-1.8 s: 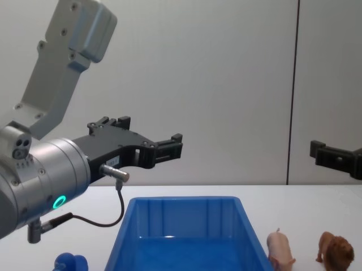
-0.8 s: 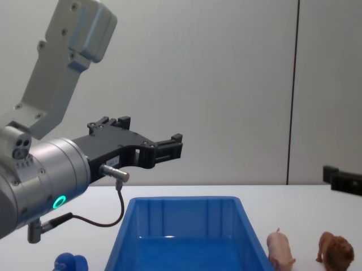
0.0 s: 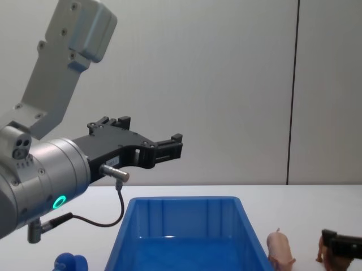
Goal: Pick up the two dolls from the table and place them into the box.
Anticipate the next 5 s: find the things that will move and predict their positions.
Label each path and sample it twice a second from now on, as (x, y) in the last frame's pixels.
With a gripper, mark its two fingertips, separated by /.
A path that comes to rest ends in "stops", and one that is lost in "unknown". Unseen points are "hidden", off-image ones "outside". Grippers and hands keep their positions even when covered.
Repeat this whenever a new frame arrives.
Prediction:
brown toy lion: (335, 253) (335, 253) (333, 241) (330, 221) (310, 193) (266, 150) (167, 270) hidden hidden hidden hidden
right gripper: (328, 237)/(361, 221) (323, 254)/(361, 237) (321, 249)/(358, 233) (320, 229)/(352, 217) (303, 199)/(330, 190) (259, 158)/(284, 148) (211, 171)/(245, 158) (240, 187)/(278, 173) (268, 204)/(311, 188) (281, 226)/(325, 210) (278, 247)/(321, 231)

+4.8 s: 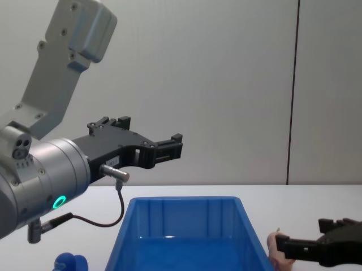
pink toy pig: (281, 253) (281, 253) (281, 253) (278, 250) (276, 236) (273, 203) (251, 179) (199, 243) (177, 252) stops
left gripper: (125, 122)/(178, 140) (125, 122)/(178, 140) (125, 122)/(178, 140) (125, 122)/(178, 140) (125, 122)/(178, 140) (125, 122)/(178, 140) (125, 122)/(178, 140) (125, 122)/(178, 140) (125, 122)/(178, 140) (124, 122)/(176, 141) (100, 133)/(153, 152)
right gripper: (281, 242)/(325, 226) (273, 254)/(316, 238) (274, 267)/(311, 249) (274, 263)/(299, 250) (277, 248)/(296, 240) (278, 216)/(296, 208) (260, 174)/(280, 166) (227, 171)/(256, 161) (229, 178)/(271, 165) (267, 183)/(308, 169) (282, 186)/(324, 171)

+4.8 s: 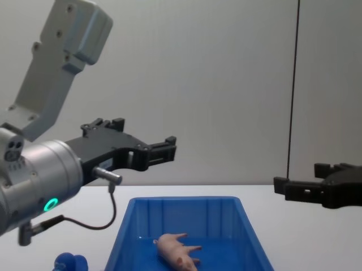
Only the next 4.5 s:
blue toy duck: (71, 265) (71, 265) (71, 265) (71, 265) (71, 265) (71, 265) (68, 252) (98, 256) (128, 259) (153, 261)
left gripper: (119, 124)/(171, 142) (72, 147)/(126, 168) (58, 183)/(111, 203) (45, 219)/(96, 239) (46, 243)/(92, 261) (55, 260)/(90, 270) (54, 248)/(85, 259) (97, 210)/(133, 225) (140, 172)/(180, 191) (174, 142)/(218, 164)
right gripper: (279, 185)/(321, 171) (287, 186)/(328, 172) (288, 187)/(329, 172) stops

